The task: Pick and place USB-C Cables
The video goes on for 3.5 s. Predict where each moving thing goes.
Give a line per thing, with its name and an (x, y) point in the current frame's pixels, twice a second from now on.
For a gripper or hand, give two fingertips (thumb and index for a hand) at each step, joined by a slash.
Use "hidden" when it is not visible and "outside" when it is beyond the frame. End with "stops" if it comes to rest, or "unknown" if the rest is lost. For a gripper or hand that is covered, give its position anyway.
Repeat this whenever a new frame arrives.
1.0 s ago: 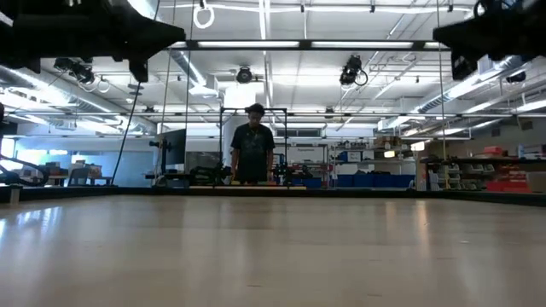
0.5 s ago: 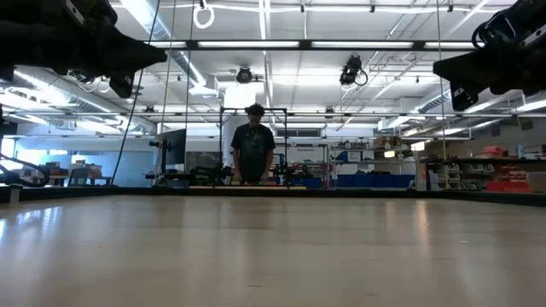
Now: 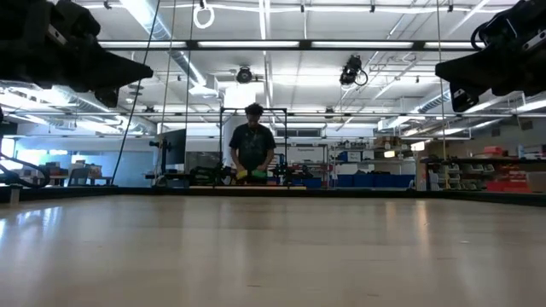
hand on the right: (258, 169)/(259, 172) (256, 174)/(257, 177) (253, 178)/(255, 181) (253, 178)/(255, 181) (253, 178)/(254, 181) (253, 178)/(254, 181) (259, 179)/(261, 181) (268, 179)/(270, 182)
robot's left gripper: (152, 71)/(152, 71) (142, 73)/(142, 73) (139, 75)/(139, 75) (141, 72)/(138, 71) stops
robot's right gripper: (436, 71)/(435, 71) (436, 70)/(435, 71) (420, 90)/(420, 91) stops

